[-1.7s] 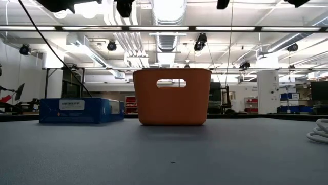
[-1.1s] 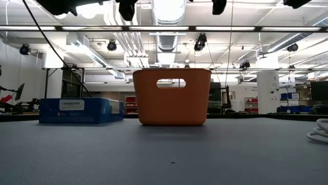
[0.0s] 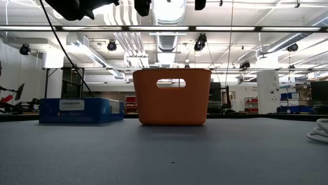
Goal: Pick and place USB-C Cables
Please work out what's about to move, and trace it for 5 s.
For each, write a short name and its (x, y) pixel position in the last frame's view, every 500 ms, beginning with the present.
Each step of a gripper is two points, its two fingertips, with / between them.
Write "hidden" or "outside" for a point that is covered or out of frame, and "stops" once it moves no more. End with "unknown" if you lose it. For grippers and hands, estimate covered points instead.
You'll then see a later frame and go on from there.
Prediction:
black coiled USB-C cable: (169, 1) (171, 1) (170, 12) (159, 33) (169, 52) (177, 69) (176, 86) hidden hidden hidden hidden
robot's left gripper: outside outside outside (162, 34)/(163, 33) (175, 53)/(175, 52) (179, 77)/(180, 76) (176, 94)/(177, 94) (175, 101)/(176, 101) (175, 101)/(176, 101) (174, 101)/(177, 101) (173, 94)/(178, 93)
robot's right gripper: outside outside outside (204, 6)/(205, 11) (212, 11)/(212, 15) (219, 18)/(219, 21) (219, 19)/(219, 22) (219, 21)/(219, 24) (219, 20)/(219, 24) (219, 19)/(220, 24) (221, 17)/(221, 23)

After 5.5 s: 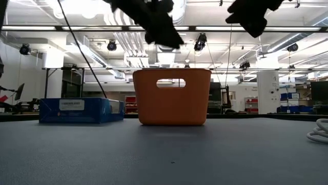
white coiled USB-C cable with red tie: (322, 132) (322, 132) (322, 132) (322, 132) (321, 132) (318, 124) (300, 87) (264, 44) (227, 12) (204, 5) (199, 6)
robot's left gripper: (179, 47)/(181, 44) (165, 4)/outside outside outside outside outside outside outside outside outside (185, 5)/outside
robot's right gripper: (231, 11)/(229, 19) (281, 46)/(277, 52) outside outside outside outside outside (252, 23)/(251, 24) (216, 0)/(215, 2) outside outside

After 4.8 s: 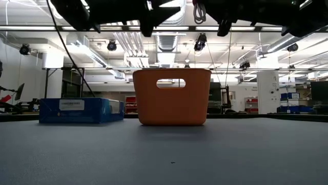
white coiled USB-C cable with red tie: (199, 6) (199, 6) (199, 6) (200, 5) (193, 16) (176, 29) (167, 43) (169, 67) (170, 86) (172, 89) (172, 91)
robot's left gripper: (177, 5)/outside (193, 9)/outside (202, 8)/outside (202, 6)/(202, 6) (195, 21)/(195, 21) (166, 36)/(166, 36) (159, 50)/(159, 50) (161, 72)/(161, 72) (164, 92)/(164, 92) (170, 91)/(170, 91) (169, 96)/(169, 96)
robot's right gripper: outside/(197, 0) outside outside/(197, 1) outside/(198, 1) outside outside outside outside outside outside/(222, 1) outside/(222, 4)

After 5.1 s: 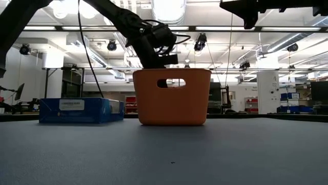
robot's left gripper: (169, 96)/(169, 96) (168, 98)/(169, 98) (168, 100)/(168, 100) (168, 100)/(168, 100) (167, 99)/(168, 100) (167, 95)/(168, 97) (178, 57)/(178, 57) (151, 23)/(149, 22) (117, 14)/(115, 12) (101, 17)/(99, 14) (89, 25)/(87, 22)
robot's right gripper: outside/(222, 5) outside/(221, 6) outside/(221, 7) outside/(221, 7) outside/(221, 7) outside/(221, 8) (228, 16)/(225, 26) (238, 13)/(233, 22) (239, 13)/(235, 21) (239, 21)/(237, 28) (246, 24)/(243, 30)

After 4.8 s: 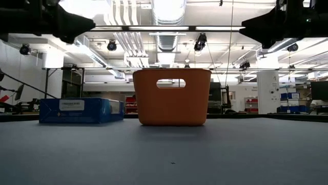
robot's left gripper: (94, 23)/(92, 21) (82, 25)/(81, 22) (85, 39)/(83, 37) (87, 44)/(85, 42) (87, 45)/(86, 43) (88, 47)/(86, 45) stops
robot's right gripper: (242, 24)/(240, 30) (250, 23)/(247, 30) (256, 26)/(252, 32) (255, 36)/(251, 41) (254, 44)/(251, 49) (252, 49)/(250, 55) stops

